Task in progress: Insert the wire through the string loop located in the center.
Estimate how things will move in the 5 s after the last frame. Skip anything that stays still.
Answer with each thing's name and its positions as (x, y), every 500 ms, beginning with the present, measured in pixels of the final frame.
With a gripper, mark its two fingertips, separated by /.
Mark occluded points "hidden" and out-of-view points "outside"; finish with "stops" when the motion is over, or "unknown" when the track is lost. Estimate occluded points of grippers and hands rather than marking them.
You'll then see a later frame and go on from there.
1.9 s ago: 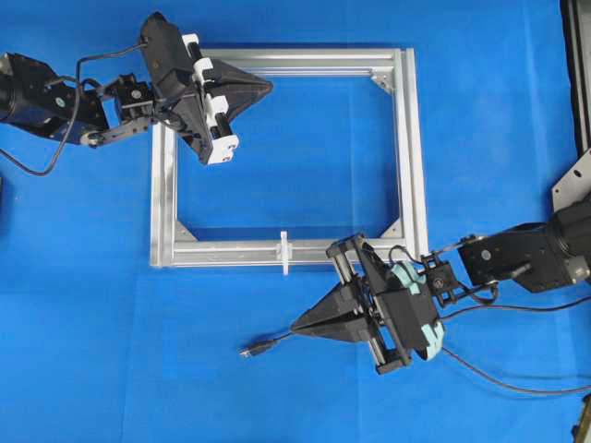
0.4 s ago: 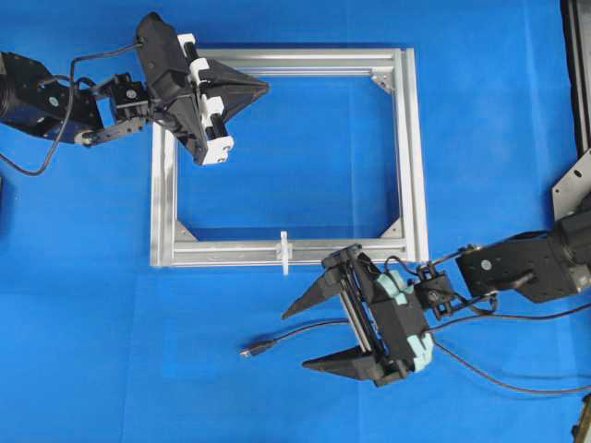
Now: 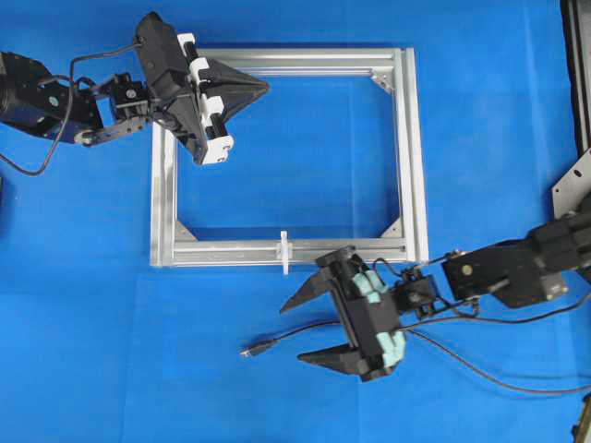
black wire with USB plug: (418, 338) (418, 338) (418, 336) (420, 332) (422, 327) (424, 324) (424, 324) (424, 324) (425, 324) (431, 321) (450, 307)
robot's right gripper: (300, 368)/(281, 310) (293, 364)/(278, 312) (285, 340)/(282, 327) (283, 331)/(283, 329) (290, 330)/(290, 328) (295, 329)/(294, 327) (294, 329)/(294, 327) (295, 329)/(295, 328) (295, 330)/(294, 328) (308, 325)/(307, 324) (355, 310)/(354, 308)

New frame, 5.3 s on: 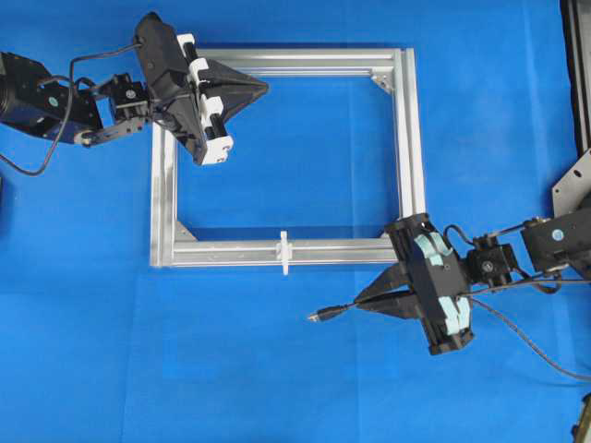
black wire with USB plug: (463, 298) (458, 265) (458, 258) (458, 257) (458, 257) (458, 257) (458, 257) (454, 258) (436, 264) (426, 267) (425, 267)
robot's left gripper: (262, 91)/(263, 95) (262, 91)/(263, 95) (262, 91)/(263, 95) (262, 92)/(264, 96) (262, 92)/(264, 96) (262, 91)/(264, 95) (262, 92)/(264, 96) (262, 92)/(264, 96) (262, 91)/(263, 95) (262, 91)/(264, 95) (265, 126)/(266, 130)
robot's right gripper: (358, 307)/(358, 305) (350, 257)/(350, 255) (350, 247)/(350, 246) (350, 247)/(350, 246) (350, 247)/(350, 245) (350, 247)/(350, 246) (350, 247)/(350, 246) (349, 247)/(349, 246) (317, 251)/(317, 249) (298, 254)/(298, 252) (298, 254)/(298, 252)

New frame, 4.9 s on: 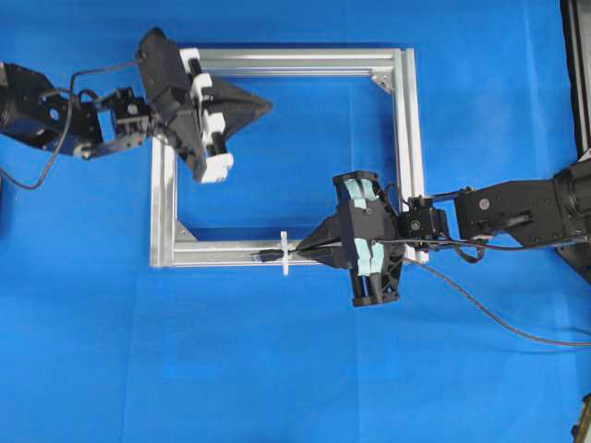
black wire with USB plug: (425, 267) (425, 267) (425, 267) (425, 267) (425, 267) (425, 267) (425, 267) (425, 267) (425, 267) (425, 267) (404, 280)
robot's left gripper: (265, 112)/(267, 115) (267, 190)/(268, 194) (260, 261)/(260, 265) (261, 260)/(260, 268) (265, 231)/(257, 295) (268, 231)/(262, 291) (267, 228)/(263, 288) (267, 229)/(262, 288) (265, 254)/(265, 263) (266, 254)/(265, 263) (254, 253)/(253, 261)
robot's right gripper: (299, 254)/(298, 252) (298, 254)/(298, 252) (298, 253)/(298, 252) (297, 254)/(297, 252) (297, 253)/(297, 252) (297, 253)/(297, 252) (297, 253)/(297, 252) (297, 253)/(297, 252) (297, 254)/(297, 252) (299, 260)/(298, 246) (302, 288)/(296, 227)

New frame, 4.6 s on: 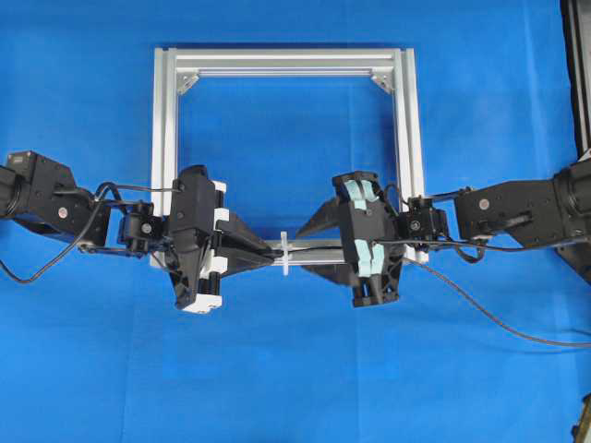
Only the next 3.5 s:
black wire with USB plug: (425, 267) (399, 283) (372, 300) (352, 312) (359, 307) (361, 306) stops
robot's left gripper: (266, 254)/(265, 263) (244, 253)/(244, 262) (170, 256)/(168, 264) (134, 252)/(132, 261) (135, 248)/(131, 266) (139, 221)/(130, 277) (151, 223)/(142, 280) (158, 224)/(147, 283)
robot's right gripper: (299, 269)/(297, 237) (303, 291)/(297, 230) (302, 295)/(295, 233) (299, 297)/(293, 234) (302, 297)/(296, 235) (302, 296)/(296, 234) (305, 295)/(298, 231) (311, 292)/(303, 226)

